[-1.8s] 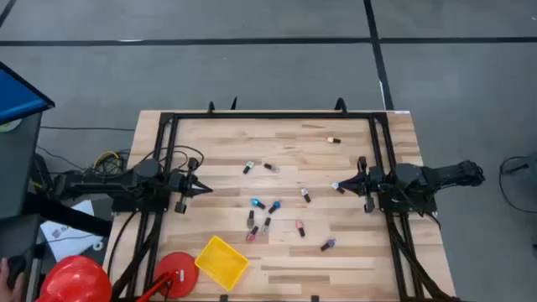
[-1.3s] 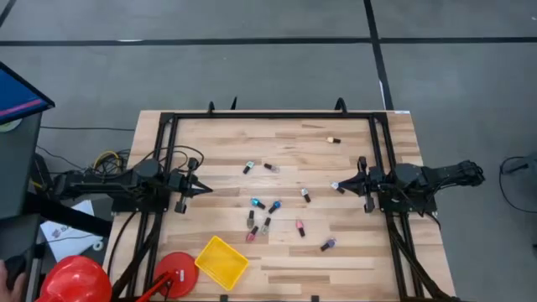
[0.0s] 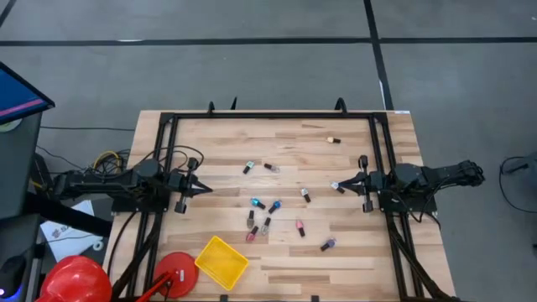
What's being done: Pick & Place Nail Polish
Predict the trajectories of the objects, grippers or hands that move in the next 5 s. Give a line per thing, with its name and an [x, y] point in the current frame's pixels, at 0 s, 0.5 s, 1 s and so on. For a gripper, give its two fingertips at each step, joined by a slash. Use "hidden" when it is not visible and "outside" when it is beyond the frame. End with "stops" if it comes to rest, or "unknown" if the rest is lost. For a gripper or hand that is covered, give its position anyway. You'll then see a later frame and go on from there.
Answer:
pale lavender nail polish bottle: [337, 187] [337, 187] [337, 187] [337, 187] [337, 187] [337, 187] [337, 187] hidden [263, 207] [225, 249] [217, 260]
robot's right gripper: [338, 184]/[338, 184] [343, 177]/[343, 177] [345, 155]/[347, 150] [339, 172]/[346, 162] [340, 190]/[345, 179] [337, 194]/[343, 184] [340, 191]/[341, 189] [314, 187]/[315, 185] [261, 213]/[261, 210] [221, 254]/[221, 251] [219, 263]/[218, 259]

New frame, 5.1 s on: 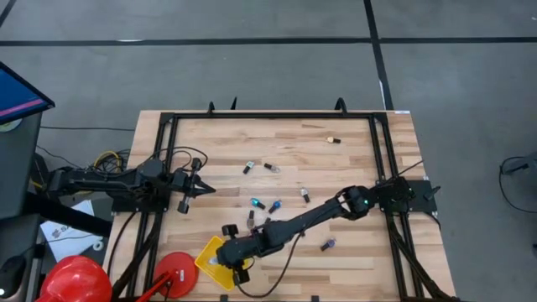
robot's left gripper: [214, 191]/[214, 191] [214, 191]/[214, 191] [213, 191]/[213, 191] [201, 183]/[201, 183] [207, 188]/[207, 188] stops
robot's right gripper: [219, 262]/[219, 259] [223, 262]/[222, 259] [222, 267]/[220, 258] [222, 262]/[219, 251] [245, 243]/[242, 231] [275, 209]/[274, 197] [290, 170]/[296, 159] [278, 167]/[283, 155] [269, 170]/[272, 157] [270, 173]/[273, 161] [273, 172]/[275, 167]

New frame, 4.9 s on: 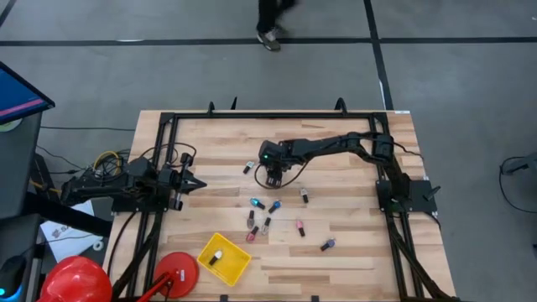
glitter nail polish bottle: hidden hidden hidden [220, 236] [217, 258] [222, 260] [226, 260] [225, 261] stops
robot's right gripper: [272, 172]/[275, 164] [269, 171]/[270, 166] [241, 189]/[242, 184] [221, 241]/[220, 234] [219, 263]/[218, 256] [223, 265]/[222, 258] [229, 264]/[227, 257] [230, 265]/[228, 255] [232, 214]/[232, 198] [243, 177]/[241, 162] [245, 166]/[241, 152]

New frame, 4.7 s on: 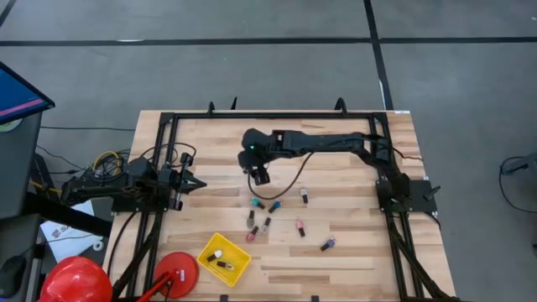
robot's right gripper: [245, 171]/[242, 157] [242, 169]/[237, 156] [243, 177]/[238, 165] [248, 175]/[244, 165] [247, 173]/[247, 171] [237, 177]/[237, 177] [270, 170]/[270, 170] [305, 164]/[306, 162] [305, 191]/[315, 182] [303, 201]/[313, 192] [307, 201]/[308, 199]

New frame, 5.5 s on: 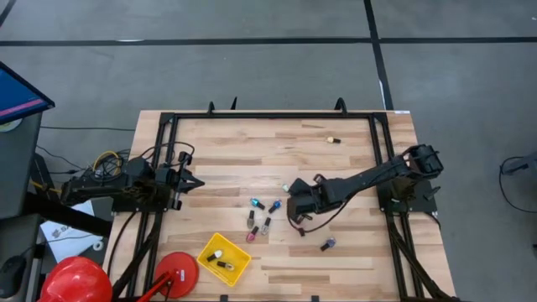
silver nail polish bottle: hidden [231, 244] [221, 258] [224, 260] [229, 259] stops
robot's right gripper: [297, 199]/[298, 197] [247, 225]/[247, 222] [224, 259]/[224, 256] [228, 262]/[228, 258] [233, 260]/[232, 252] [298, 177]/[300, 165] [328, 144]/[333, 134] [330, 143]/[333, 135] [335, 145]/[337, 137] [335, 144]/[336, 142] [328, 142]/[329, 140]

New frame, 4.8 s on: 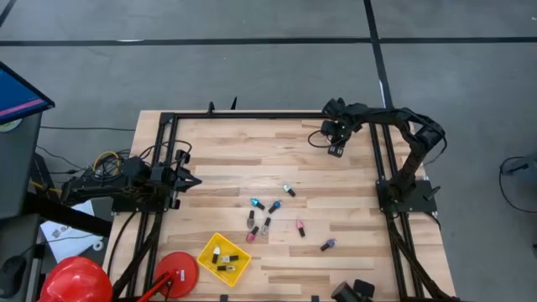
cream yellow nail polish bottle: [332, 139] hidden hidden [243, 221] [223, 251] [226, 262] [231, 265] [234, 263] stops
robot's right gripper: [334, 145]/[335, 143] [319, 143]/[320, 141] [284, 175]/[284, 173] [240, 224]/[239, 221] [221, 253]/[220, 250] [228, 261]/[226, 259] [236, 265]/[234, 262] [239, 262]/[237, 260] [240, 264]/[236, 259] [240, 259]/[235, 251] [304, 224]/[303, 215]

